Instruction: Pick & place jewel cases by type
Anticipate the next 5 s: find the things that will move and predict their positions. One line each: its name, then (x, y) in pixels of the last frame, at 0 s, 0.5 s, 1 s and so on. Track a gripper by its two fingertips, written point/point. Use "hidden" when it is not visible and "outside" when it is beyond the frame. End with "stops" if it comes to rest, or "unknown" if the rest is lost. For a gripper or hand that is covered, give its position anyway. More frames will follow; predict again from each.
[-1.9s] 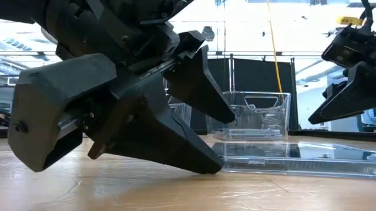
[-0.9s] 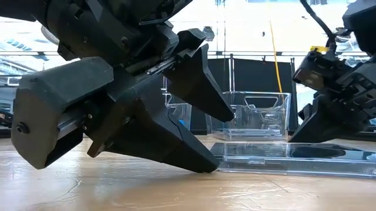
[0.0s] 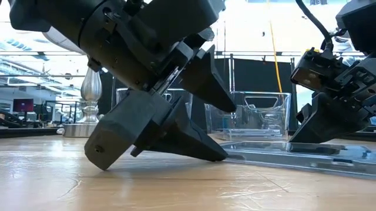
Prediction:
clear jewel case with black insert: (303, 157) (305, 138) (306, 121) (308, 108) (309, 95) (296, 101) (282, 107) (257, 133) (239, 154) stops
left gripper: (224, 156)/(233, 109) (245, 130)/(249, 84) (260, 103)/(260, 65) (268, 76)/(263, 57) (276, 48)/(266, 49) (278, 67)/(266, 67) (280, 86)/(267, 85) (275, 98)/(263, 94) (247, 114)/(244, 94) (189, 137)/(211, 100) (152, 155)/(193, 113)
right gripper: (290, 144)/(294, 141) (290, 144)/(294, 141) (290, 144)/(295, 141) (291, 143)/(295, 141) (291, 143)/(295, 141) (283, 133)/(287, 130) (275, 123)/(278, 120) (267, 114)/(271, 110) (264, 111)/(269, 107) (251, 122)/(254, 119) (229, 134)/(232, 131)

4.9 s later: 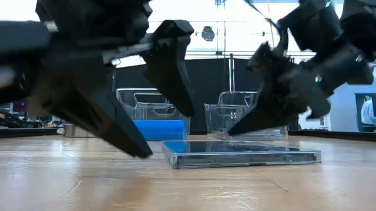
clear jewel case with black insert: (239, 154) (244, 154) (251, 154) (268, 154) (286, 156) (305, 161) stops
left gripper: (147, 154)/(190, 113) (171, 159)/(203, 114) (190, 161)/(213, 114) (196, 156)/(212, 111) (199, 152)/(211, 109) (202, 151)/(215, 109) (232, 139)/(249, 97) (300, 160)/(286, 104) (320, 164)/(294, 108) (312, 164)/(288, 111) (301, 164)/(282, 114)
right gripper: (230, 134)/(233, 131) (226, 136)/(229, 133) (223, 138)/(227, 135) (227, 139)/(230, 136) (237, 135)/(241, 132) (273, 122)/(276, 119) (294, 135)/(292, 131) (305, 141)/(301, 136) (361, 142)/(354, 131) outside outside

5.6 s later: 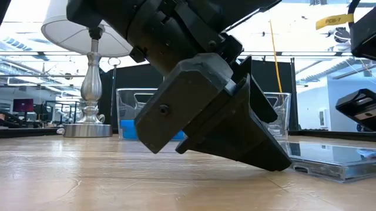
clear jewel case with black insert: (308, 158) (270, 154) (247, 151) (247, 151) (238, 151) (225, 149) (225, 149) (225, 149) (231, 151) (236, 152) (236, 152)
left gripper: (288, 165)/(274, 118) (285, 164)/(272, 117) (277, 162)/(266, 113) (255, 121)/(248, 84) (223, 76)/(224, 55) (198, 101)/(209, 72) (202, 106)/(207, 82) (185, 119)/(191, 94) (169, 127)/(175, 101) (161, 132)/(166, 107) (172, 134)/(178, 109)
right gripper: outside outside (328, 155)/(323, 150) (325, 154)/(319, 149) (306, 154)/(301, 149) (303, 134)/(299, 130) (309, 140)/(306, 136) (291, 147)/(287, 143) (316, 152)/(311, 147) (329, 147)/(323, 143) (253, 120)/(250, 117)

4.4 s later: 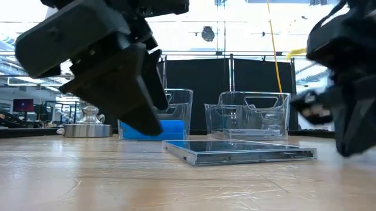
clear jewel case with black insert: (236, 152) (236, 152) (236, 152) (236, 152) (238, 152) (243, 153) (250, 153) (264, 149) (279, 138) (274, 130) (301, 136)
left gripper: (158, 132)/(164, 106) (172, 135)/(173, 110) (179, 143)/(190, 109) (195, 142)/(199, 105) (191, 153)/(198, 113) (190, 161)/(196, 119) (201, 157)/(198, 115) (222, 147)/(212, 109) (248, 129)/(234, 98) (254, 111)/(239, 89) (250, 96)/(236, 87)
right gripper: (347, 155)/(340, 150) (257, 117)/(254, 114) (244, 121)/(241, 119) (239, 131)/(236, 128) (235, 138)/(232, 135) (228, 139)/(225, 136) (217, 139)/(214, 136) (213, 143)/(210, 140) (215, 148)/(212, 145) (216, 147)/(213, 144) (228, 146)/(224, 142)

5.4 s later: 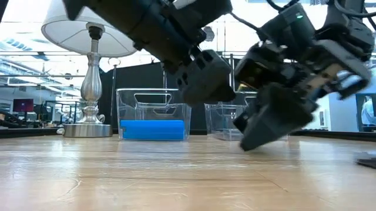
clear jewel case with black insert: (372, 160) (374, 159) (374, 159) (368, 160) (341, 164) (314, 167) (307, 166) (313, 161) (317, 159) (321, 160) (325, 162)
left gripper: (231, 96)/(222, 90) (234, 55)/(226, 53) (230, 52)/(226, 60) (224, 61)/(225, 68) (214, 110)/(223, 96) (204, 159)/(222, 125) (219, 175)/(230, 131) (249, 170)/(246, 123) (255, 164)/(245, 121) (263, 166)/(250, 124) (273, 169)/(257, 127)
right gripper: (246, 149)/(241, 144) (284, 121)/(280, 117) outside outside outside (260, 149)/(253, 146) (264, 147)/(257, 144) (271, 143)/(264, 140) (316, 140)/(311, 137) (336, 144)/(330, 141) (347, 151)/(340, 147)

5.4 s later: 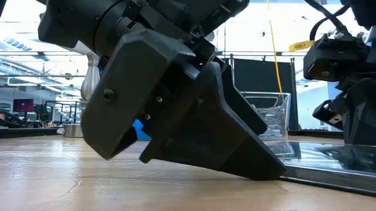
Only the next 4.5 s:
clear jewel case with black insert: (329, 164) (338, 141) (347, 118) (366, 156) (371, 172) (371, 172) (365, 187) hidden (364, 189) (364, 189)
left gripper: (281, 172)/(263, 130) (289, 168)/(275, 139) (296, 164)/(288, 149) (300, 162)/(300, 154) (299, 163)/(301, 156) (294, 165)/(297, 158) (288, 169)/(291, 161) (277, 175)/(282, 167) stops
right gripper: (355, 156)/(348, 152) (364, 143)/(356, 138) (372, 130)/(365, 124) outside outside outside outside outside outside outside

